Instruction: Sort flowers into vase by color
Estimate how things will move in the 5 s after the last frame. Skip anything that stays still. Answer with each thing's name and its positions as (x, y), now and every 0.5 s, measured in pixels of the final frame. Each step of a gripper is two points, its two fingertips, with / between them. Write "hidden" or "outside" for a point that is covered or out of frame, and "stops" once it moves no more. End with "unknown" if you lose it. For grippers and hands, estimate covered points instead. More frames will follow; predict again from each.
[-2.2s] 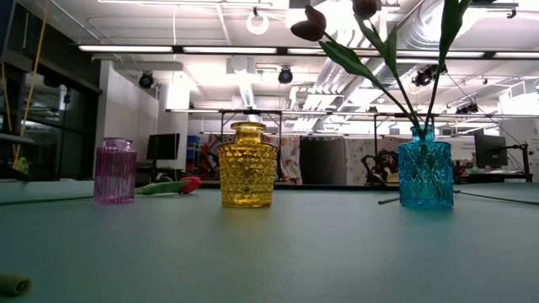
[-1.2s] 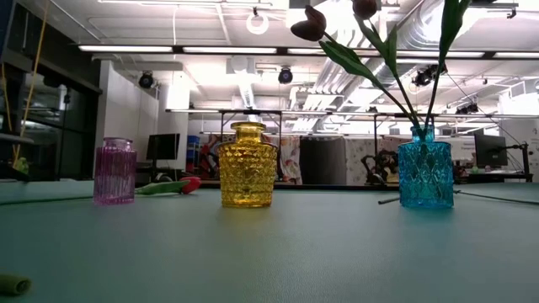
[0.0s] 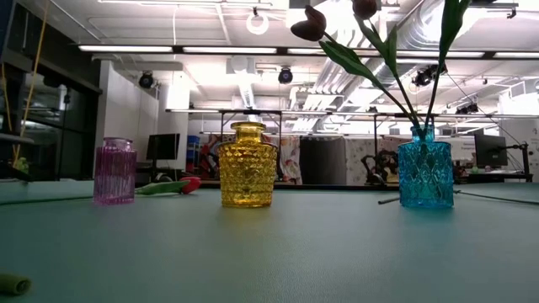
dark purple tulip: hidden hidden hidden (170, 10) (154, 42) (147, 52) (136, 56) (137, 56) (135, 61) (133, 68) (122, 81)
robot's left gripper: outside outside outside outside outside (170, 8)/(170, 8) (159, 23)/(159, 23) (159, 32)/(159, 32) (149, 26)/(149, 26) (151, 37)/(151, 37) (154, 51)/(149, 32)

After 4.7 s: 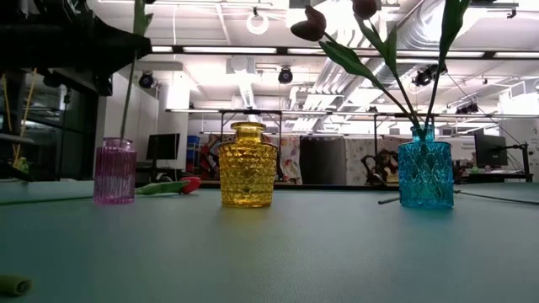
dark purple tulip: (132, 71) (115, 88) (111, 83) (108, 77) (106, 75) (115, 86) (131, 99) stops
robot's left gripper: (153, 47)/(152, 42) (154, 50)/(145, 24) (147, 32)/(130, 1) outside outside outside (184, 29)/(195, 17) (175, 100)/(190, 94) (159, 151)/(175, 150) (152, 173)/(169, 173) (139, 190)/(158, 191)

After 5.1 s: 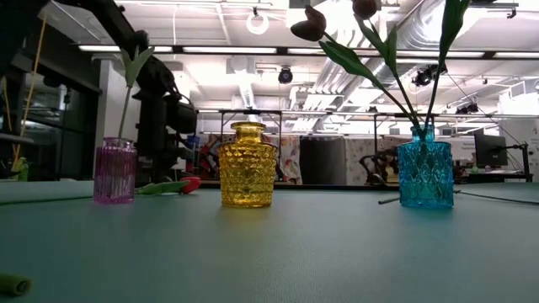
dark purple tulip: (141, 189) (144, 188) (150, 177) (168, 112) (168, 40) hidden (133, 29) (129, 56) (129, 61) (132, 74) (130, 89)
robot's left gripper: (137, 194)/(156, 195) (155, 187)/(173, 187) (155, 189)/(159, 189) (184, 103)/(184, 103) outside outside outside outside outside (148, 15)/(144, 4) outside

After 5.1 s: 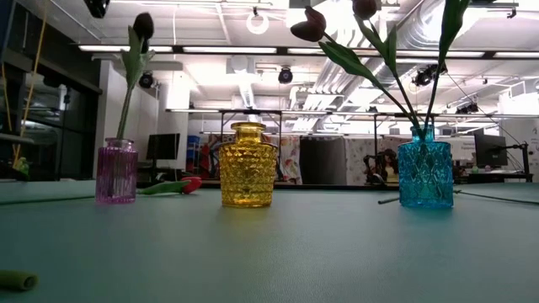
dark purple tulip: (468, 194) (468, 194) (468, 194) (468, 194) (468, 194) (468, 194) (458, 180) (425, 122) hidden hidden hidden
robot's right gripper: outside outside (391, 53)/(411, 51) (436, 140)/(463, 138) (440, 184)/(466, 180) (447, 199)/(467, 195) (448, 188)/(449, 188) (403, 98)/(403, 98) outside outside outside

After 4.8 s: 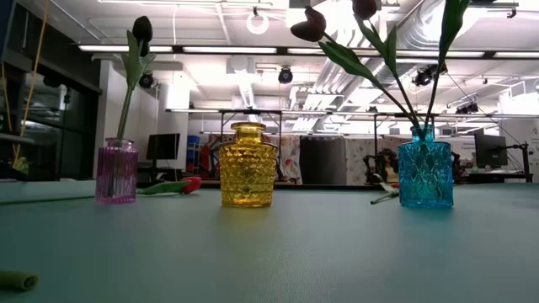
dark purple tulip: hidden hidden (133, 15) (132, 39) (122, 57) (121, 63) (120, 69) (120, 78) (123, 90) stops
robot's right gripper: outside outside outside outside (131, 1)/(131, 1) (135, 10)/(135, 10) (133, 10)/(137, 15) outside/(149, 22) outside/(187, 2) outside/(280, 10) (376, 55)/(401, 53)

